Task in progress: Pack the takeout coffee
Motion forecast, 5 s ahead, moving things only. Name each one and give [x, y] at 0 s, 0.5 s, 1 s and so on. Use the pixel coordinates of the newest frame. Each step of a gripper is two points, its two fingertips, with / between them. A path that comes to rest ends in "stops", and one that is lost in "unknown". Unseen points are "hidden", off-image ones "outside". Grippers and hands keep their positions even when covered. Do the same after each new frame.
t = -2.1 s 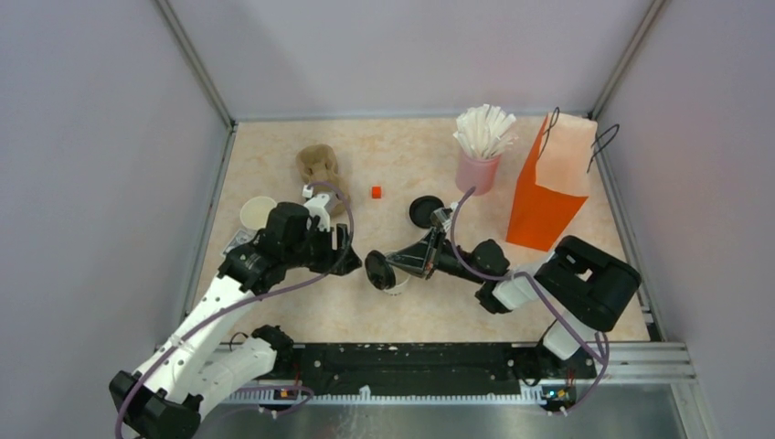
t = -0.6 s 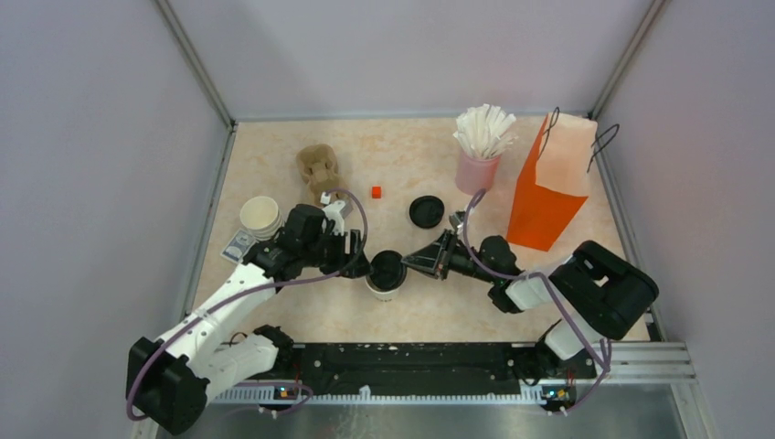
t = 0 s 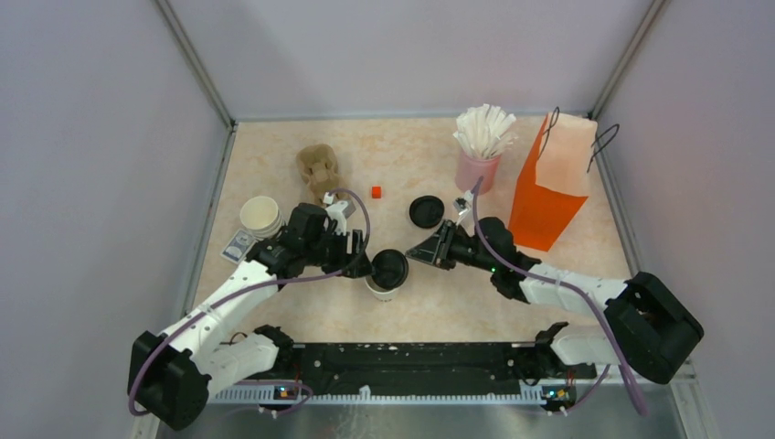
black plastic lid: [389, 268] [389, 268] [389, 268] [389, 268] [387, 271] [385, 272] [385, 273] [384, 275] [384, 278] [384, 281] [386, 284]
robot's right gripper: [408, 252]/[409, 253] [408, 253]/[410, 254] [402, 252]/[410, 252] [394, 255]/[402, 253] [397, 257]/[403, 255] [394, 261]/[399, 259] [382, 270]/[390, 266] [373, 280]/[381, 275] [366, 284]/[373, 278] [366, 276]/[375, 269] [386, 268]/[404, 262]

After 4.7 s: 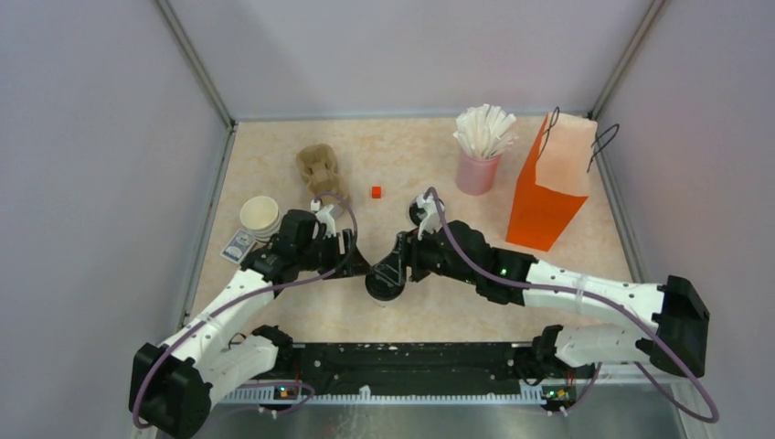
robot's left gripper: [355, 271]/[373, 269] [361, 277]/[376, 275] [367, 277]/[382, 275] [359, 275]/[372, 274] [363, 287]/[373, 285] [365, 291]/[374, 289] [365, 289]/[375, 287] [369, 284]/[376, 282] stops
robot's right gripper: [378, 264]/[392, 257] [386, 271]/[403, 266] [398, 269]/[409, 265] [379, 277]/[381, 276] [381, 283]/[383, 282] [384, 282]/[385, 282] stops

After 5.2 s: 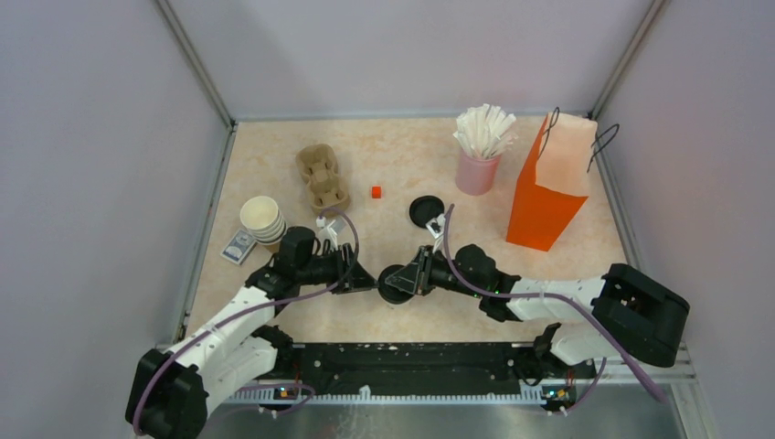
black plastic lid: [396, 284] [397, 283] [396, 280] [397, 278] [398, 276] [399, 275] [400, 273] [400, 272] [399, 270] stops
robot's left gripper: [371, 286]/[379, 284] [373, 284]/[378, 282] [368, 279]/[378, 276] [366, 263]/[380, 262] [372, 262]/[386, 263] [375, 271]/[387, 272] [377, 270]/[388, 271] [379, 270]/[388, 271] [381, 270]/[390, 271] [381, 270]/[391, 271] [375, 258]/[391, 258]
robot's right gripper: [388, 278]/[389, 278] [391, 279]/[393, 279] [389, 277]/[391, 277] [392, 272]/[394, 271] [408, 269]/[411, 269] [415, 282]/[422, 281] [418, 280]/[424, 280] [420, 272]/[426, 272] [420, 268]/[424, 268] [419, 266]/[423, 267] [408, 245]/[413, 244]

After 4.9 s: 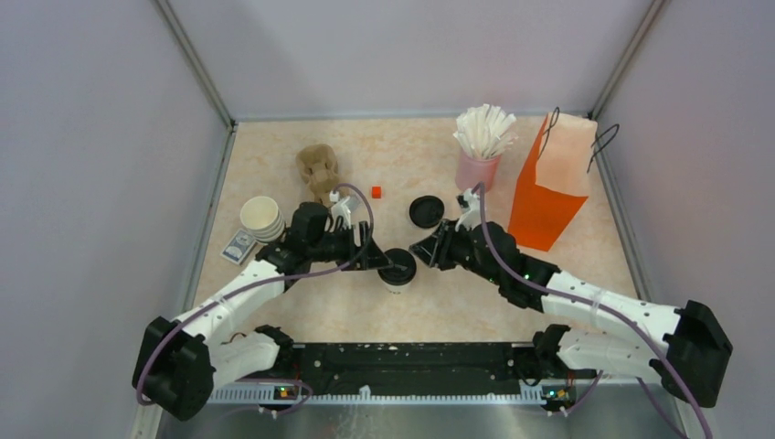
robot's left gripper: [376, 264]/[392, 263] [370, 260]/[383, 260] [374, 268]/[383, 267] [376, 268]/[384, 268] [379, 268]/[385, 267] [370, 259]/[385, 258] [375, 260]/[387, 260] [378, 259]/[388, 259] [374, 252]/[390, 251] [332, 201]/[363, 206] [292, 221]/[328, 227]
robot's right gripper: [412, 246]/[418, 245] [394, 260]/[399, 259] [391, 259]/[395, 258] [393, 259]/[396, 259] [394, 259]/[397, 259] [394, 258]/[398, 257] [407, 248]/[410, 248] [411, 258]/[413, 258] [404, 252]/[412, 251] [383, 258]/[409, 243] [382, 269]/[410, 250]

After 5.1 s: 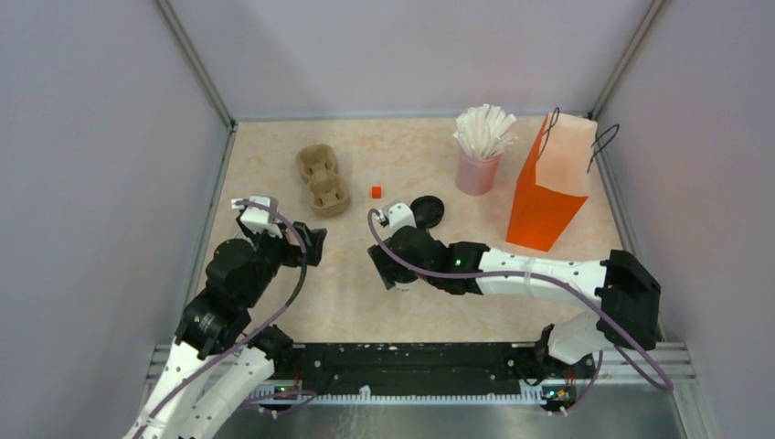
black plastic lid: hidden hidden hidden [457, 266] [484, 268] [511, 270] stops
white paper cup: [402, 273] [402, 273] [402, 273] [445, 273] [484, 274] [510, 275] stops
robot's left gripper: [288, 222]/[325, 228] [281, 223]/[318, 227] [280, 223]/[318, 228] [281, 223]/[319, 228] [286, 224]/[323, 230] [289, 224]/[326, 230] [296, 229]/[332, 230] [239, 209]/[268, 194] [218, 218]/[235, 201] [235, 223]/[243, 214] [240, 210]/[240, 210]
robot's right gripper: [381, 268]/[410, 250] [385, 267]/[414, 248] [386, 267]/[414, 250] [424, 261]/[452, 252] [495, 256]/[527, 260] [496, 254]/[533, 260] [461, 239]/[490, 241] [423, 238]/[447, 233] [420, 249]/[442, 241] stops

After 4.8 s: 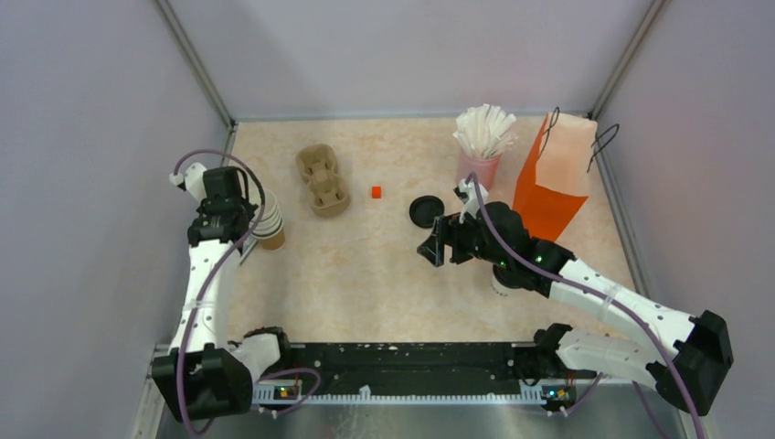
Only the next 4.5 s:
green paper cup: [260, 212] [261, 205] [260, 189] [293, 191] [368, 229] [385, 249] [403, 269] [415, 283] stops
robot's left gripper: [239, 211]/[239, 211] [238, 200]/[238, 200] [230, 181]/[230, 181] [263, 171]/[263, 171] [367, 231]/[367, 231] [409, 263]/[409, 263] [386, 256]/[414, 269] [331, 221]/[365, 240] [321, 230]/[356, 250] [322, 230]/[356, 251]
robot's right gripper: [419, 248]/[442, 240] [419, 248]/[441, 241] [419, 249]/[442, 242] [426, 245]/[449, 238] [455, 231]/[481, 226] [473, 228]/[500, 225] [456, 233]/[484, 230] [440, 222]/[450, 222] [439, 213]/[446, 214] [441, 213]/[444, 213]

